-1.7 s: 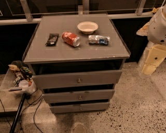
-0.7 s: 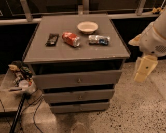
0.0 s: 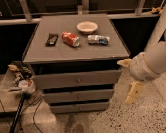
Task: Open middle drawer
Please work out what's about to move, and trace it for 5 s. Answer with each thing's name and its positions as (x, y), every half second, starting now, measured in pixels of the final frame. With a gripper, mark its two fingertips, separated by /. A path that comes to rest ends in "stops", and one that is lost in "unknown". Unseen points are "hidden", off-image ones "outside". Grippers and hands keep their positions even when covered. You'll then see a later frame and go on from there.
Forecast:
robot gripper: (117, 63)/(127, 104) (116, 69)/(123, 106) (115, 76)/(118, 108) (114, 77)/(117, 109) (110, 82)/(112, 113) (106, 88)/(107, 117) (102, 91)/(103, 121) (98, 92)/(98, 122) (99, 91)/(96, 120) (98, 89)/(96, 117) (99, 88)/(98, 115)

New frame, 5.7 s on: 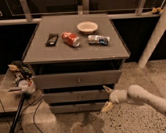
robot gripper: (103, 86)/(102, 111) (102, 86)/(101, 112) (100, 87)/(99, 112) (99, 87)/(98, 110) (99, 87)/(96, 109) (97, 86)/(94, 108) (95, 87)/(92, 105) (93, 89)/(92, 99) (93, 89)/(92, 95) stops

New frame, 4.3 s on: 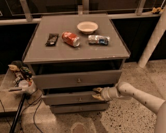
gray drawer with brass knob: (79, 96) (79, 97) (79, 97) (79, 98) (79, 98) (79, 99) (79, 99) (79, 99) (79, 100) (79, 101) (79, 101)
robot gripper: (93, 89)/(92, 95) (93, 90)/(92, 96) (93, 91)/(93, 97) (94, 92)/(93, 98) (94, 92)/(93, 98) (94, 93)/(93, 103) (93, 94)/(93, 103) (93, 95)/(93, 102) (94, 97)/(94, 103) (95, 99)/(95, 105) (95, 99)/(95, 106)

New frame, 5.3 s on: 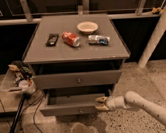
gray drawer with brass knob: (79, 102) (79, 102) (79, 102) (79, 103) (79, 105) (79, 106) stops
robot gripper: (95, 100)/(95, 107) (96, 100)/(95, 109) (97, 101)/(96, 110) (98, 103)/(97, 110) (99, 107)/(98, 114) (100, 108)/(99, 115) (101, 108)/(100, 115) (101, 107)/(100, 116) (101, 106)/(99, 119) (102, 108)/(100, 118) (102, 110)/(101, 117)

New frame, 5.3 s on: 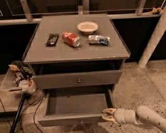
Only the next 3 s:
robot gripper: (102, 111)/(102, 117) (105, 116)/(104, 120) (107, 120)/(106, 123) (109, 123)/(108, 125) (110, 124)/(110, 126) (107, 116)/(107, 129) (110, 107)/(110, 132)

